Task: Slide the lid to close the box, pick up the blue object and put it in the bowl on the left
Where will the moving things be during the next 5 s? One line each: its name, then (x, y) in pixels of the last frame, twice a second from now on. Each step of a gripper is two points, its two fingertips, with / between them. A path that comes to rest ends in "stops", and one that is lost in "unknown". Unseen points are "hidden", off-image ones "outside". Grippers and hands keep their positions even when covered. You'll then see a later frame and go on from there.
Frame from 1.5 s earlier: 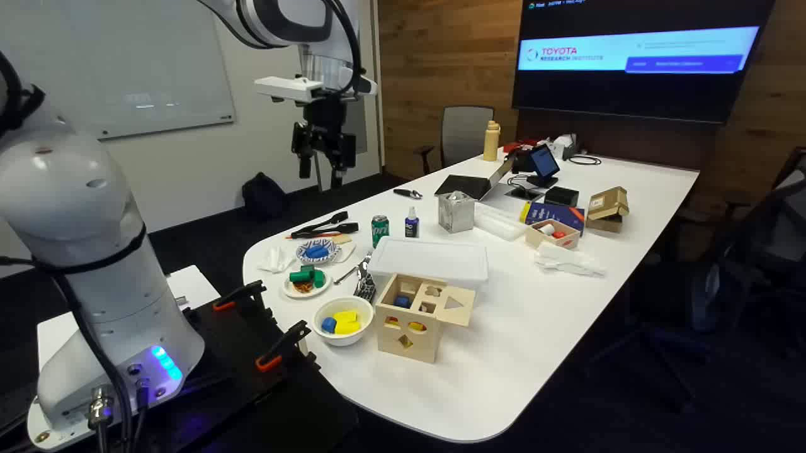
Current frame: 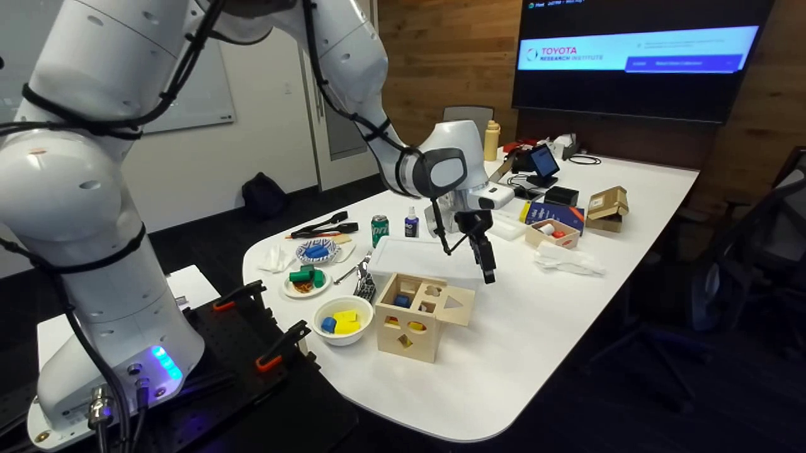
wooden lid with shape cutouts: (443, 302) (442, 302) (440, 302) (421, 297) (407, 294) stops
gripper: (490, 280)/(480, 263) (500, 312)/(495, 293) (479, 327)/(480, 308) (454, 318)/(457, 301) (435, 307)/(439, 291) (435, 268)/(439, 251) (360, 266)/(368, 246) (333, 271)/(344, 248) (333, 273)/(343, 250) (333, 273)/(343, 250) (335, 282)/(344, 260)

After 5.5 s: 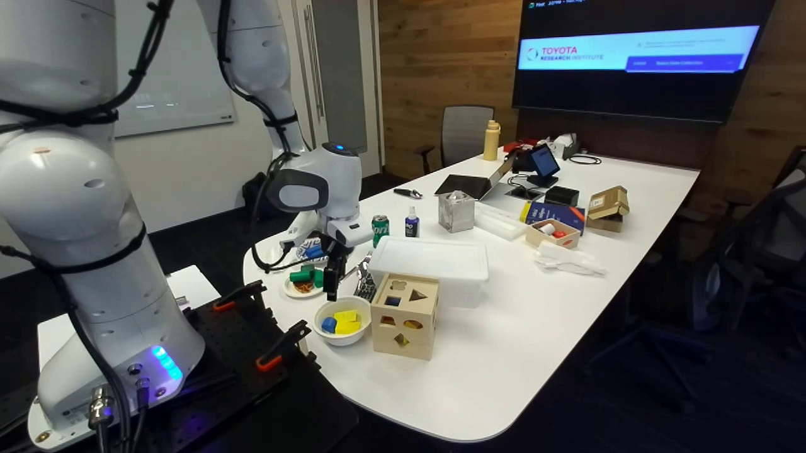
blue block: (329, 326) (329, 326) (329, 326) (329, 326) (329, 327) (329, 328) (330, 330) (331, 329) (332, 329) (338, 316) (334, 282)
gripper: (333, 300)/(341, 277) (328, 321)/(337, 296) (321, 329)/(330, 304) (324, 325)/(331, 300) (328, 326)/(334, 302) (332, 329)/(338, 304) (334, 333)/(339, 317) (335, 334)/(338, 324) (335, 334)/(338, 325) (344, 322)/(347, 313) (342, 286)/(342, 277)

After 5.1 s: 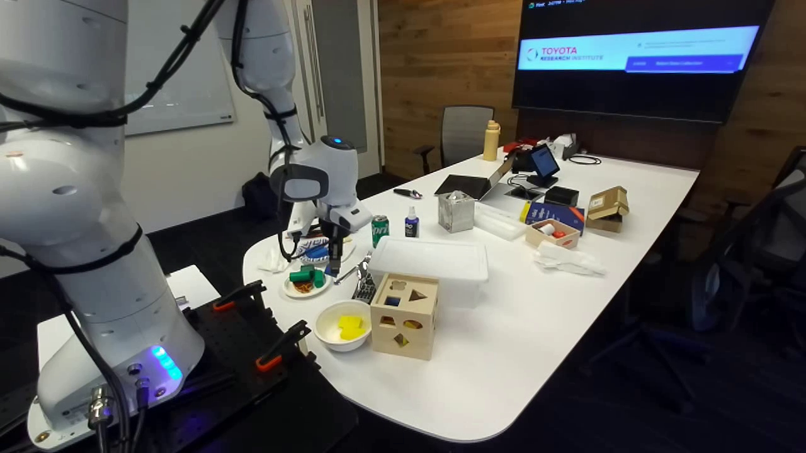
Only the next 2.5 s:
blue block: (331, 271) (306, 234) (305, 232) (308, 230) (314, 238) (319, 244)
gripper: (336, 273)/(336, 265) (312, 234)/(311, 227) (310, 232)/(309, 225) (313, 233)/(312, 226) (320, 238)/(318, 231) (325, 246)/(322, 237)

